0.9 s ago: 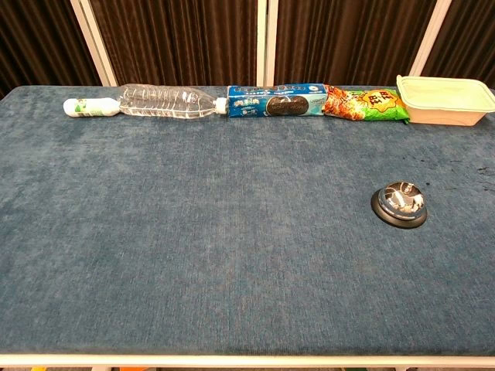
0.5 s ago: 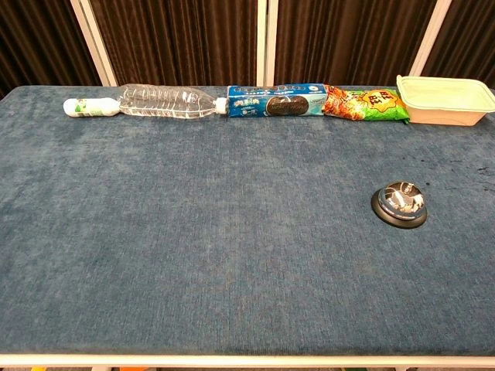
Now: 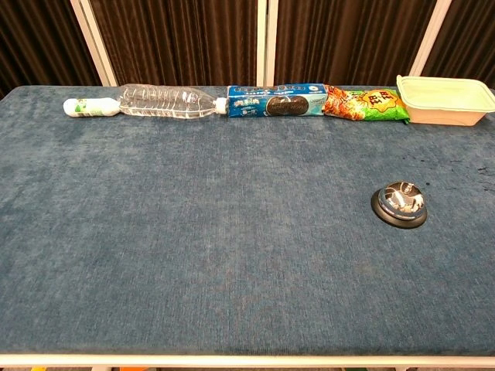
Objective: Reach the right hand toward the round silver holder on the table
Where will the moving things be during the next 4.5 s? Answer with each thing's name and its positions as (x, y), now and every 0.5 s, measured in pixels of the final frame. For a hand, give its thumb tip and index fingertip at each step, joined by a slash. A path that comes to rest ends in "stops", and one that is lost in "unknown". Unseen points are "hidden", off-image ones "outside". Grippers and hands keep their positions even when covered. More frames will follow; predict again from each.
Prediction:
right robot hand: outside outside (493, 188)/(448, 151) (461, 206)/(415, 175) (455, 209)/(411, 179) (455, 209)/(412, 179) (455, 215)/(412, 182) (458, 201)/(414, 166) (459, 205)/(417, 168) (483, 154)/(443, 111)

